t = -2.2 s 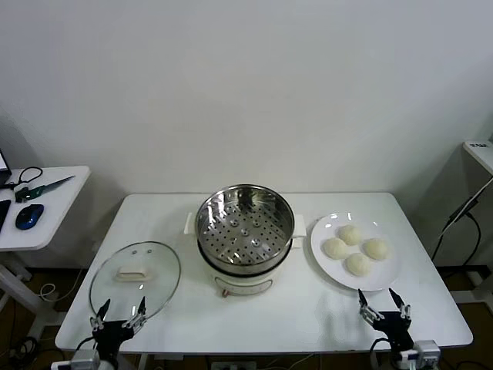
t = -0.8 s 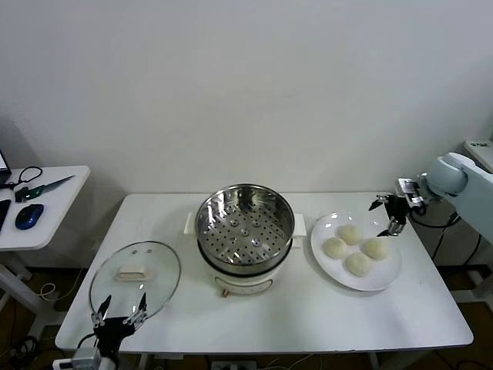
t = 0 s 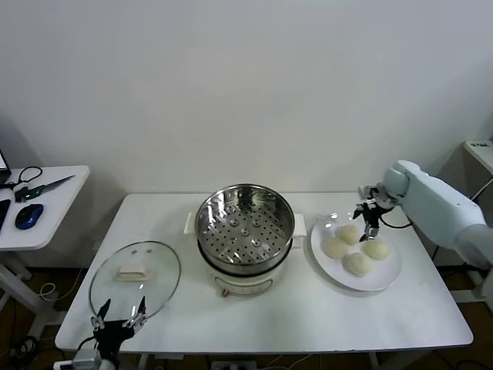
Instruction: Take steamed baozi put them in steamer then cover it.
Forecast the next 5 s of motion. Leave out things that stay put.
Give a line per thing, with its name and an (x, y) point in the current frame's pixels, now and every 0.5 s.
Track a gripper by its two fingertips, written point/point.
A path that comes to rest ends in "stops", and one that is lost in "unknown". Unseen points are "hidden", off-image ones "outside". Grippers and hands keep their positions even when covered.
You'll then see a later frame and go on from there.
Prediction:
white baozi: (350, 235) (349, 235) (340, 208) (326, 184) (285, 194) (249, 204) (247, 210) stops
robot's right gripper: (352, 222)/(357, 244) (350, 227)/(353, 247) (350, 217)/(354, 233) (291, 159)/(304, 175) (243, 190)/(263, 197) (241, 206)/(260, 210) (235, 209)/(260, 215) (249, 183)/(276, 196) (329, 187)/(343, 212) (347, 221)/(353, 247) (343, 232)/(347, 256)

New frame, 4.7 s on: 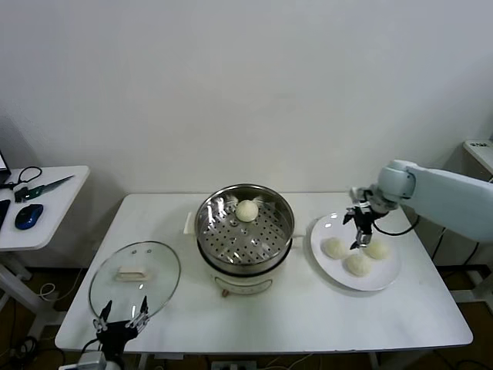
white baozi: (334, 247) (334, 247) (333, 243) (329, 220) (292, 181) (234, 195) (224, 218) (220, 229) stops
robot's right gripper: (346, 228)/(351, 253) (339, 234)/(342, 257) (334, 237)/(336, 256) (329, 208)/(333, 226) (271, 165)/(275, 186) (229, 195)/(232, 216) (221, 216)/(224, 236) (219, 212)/(224, 238) (273, 189)/(280, 215) (353, 218)/(361, 245) (364, 244)/(372, 271)

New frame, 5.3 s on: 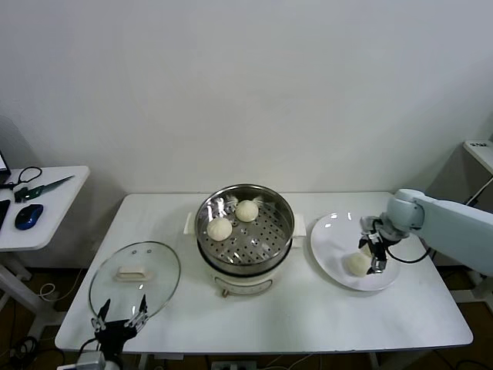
white baozi: (358, 264) (351, 246) (344, 229) (308, 237) (272, 245) (243, 251) stops
robot's right gripper: (361, 250)/(368, 276) (357, 253)/(361, 272) (333, 206)/(343, 224) (253, 194)/(275, 206) (236, 237)/(259, 240) (233, 250)/(258, 252) (249, 216)/(279, 227) (346, 192)/(364, 216) (380, 219)/(390, 244) (381, 235)/(387, 259) (377, 238)/(381, 257)

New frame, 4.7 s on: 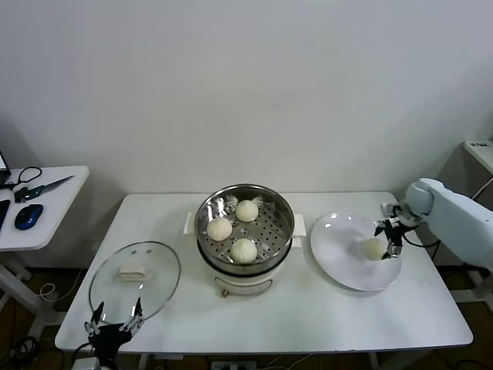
white baozi: (376, 248) (374, 236) (319, 200) (274, 205) (270, 226) (267, 229) stops
robot's left gripper: (103, 301)/(139, 296) (102, 300)/(138, 295) (105, 297)/(141, 293) (103, 297)/(139, 292) (104, 297)/(140, 292) (103, 296)/(139, 291) (96, 287)/(133, 281) (91, 274)/(130, 270) (86, 264)/(126, 264) (90, 262)/(120, 271) (119, 271)/(131, 284)
robot's right gripper: (378, 238)/(384, 260) (372, 223)/(377, 242) (319, 171)/(325, 192) (275, 198)/(281, 220) (272, 217)/(277, 238) (267, 216)/(273, 242) (272, 173)/(269, 201) (322, 144)/(302, 165) (364, 195)/(338, 207) (381, 281)/(352, 286) (385, 301)/(354, 302)

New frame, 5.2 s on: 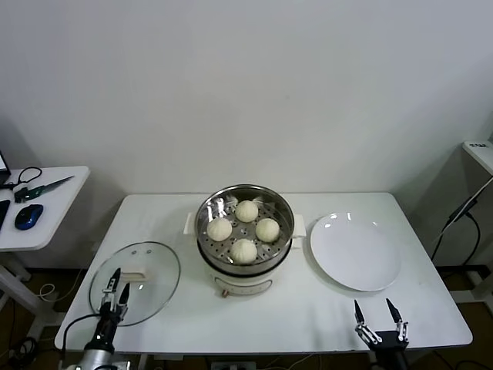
glass lid with white handle: (135, 283) (135, 283) (134, 282) (134, 275) (136, 246) (137, 217) (190, 217) (243, 216) (243, 219) (244, 221) (244, 224)
robot's left gripper: (120, 269)/(130, 282) (121, 257)/(128, 272) (126, 257)/(131, 267) (129, 260)/(130, 262) (115, 241)/(116, 243) (123, 194)/(124, 196) (183, 188)/(185, 190) (234, 190)/(234, 192) (243, 195)/(243, 197) (242, 198)/(242, 200) (242, 200)/(242, 202)
robot's right gripper: (386, 304)/(354, 305) (388, 310)/(355, 310) (383, 308)/(350, 309) (382, 307)/(348, 308) (383, 304)/(349, 305) (377, 307)/(343, 310) (375, 307)/(342, 310) (378, 307)/(345, 310) stops

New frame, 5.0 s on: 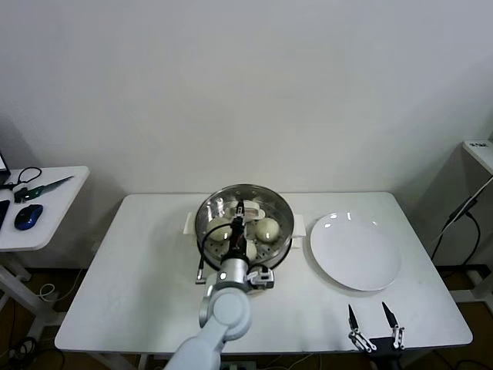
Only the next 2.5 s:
robot's left gripper: (242, 200)/(242, 202) (240, 201)/(241, 204) (230, 196)/(237, 212) (194, 203)/(220, 224) (130, 243)/(165, 250) (125, 272)/(159, 274)
robot's right gripper: (381, 307)/(348, 310) (381, 305)/(348, 308) (381, 303)/(348, 304) (384, 295)/(351, 295) (382, 289)/(350, 290) (381, 290)/(349, 292)

